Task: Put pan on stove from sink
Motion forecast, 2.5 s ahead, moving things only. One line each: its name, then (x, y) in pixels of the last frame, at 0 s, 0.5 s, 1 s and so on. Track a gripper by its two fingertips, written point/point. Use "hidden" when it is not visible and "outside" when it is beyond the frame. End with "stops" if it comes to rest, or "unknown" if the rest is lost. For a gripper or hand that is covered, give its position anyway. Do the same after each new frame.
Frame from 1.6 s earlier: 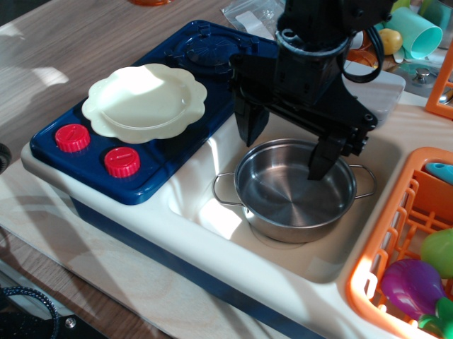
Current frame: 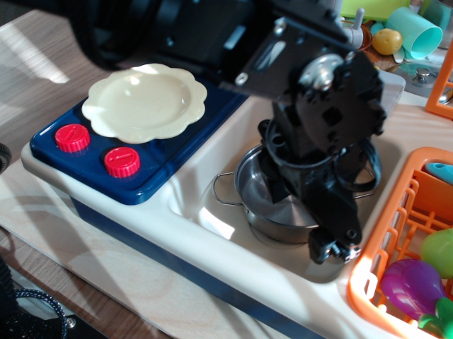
steel pan with two handles: (294, 191) (291, 190) (288, 189) (277, 172) (265, 126) (234, 83)
black robot gripper: (277, 203)/(317, 263) (281, 218)/(307, 260) (284, 233)/(297, 257) (292, 215)/(300, 229) (301, 174)/(311, 187) (266, 134)/(276, 148)

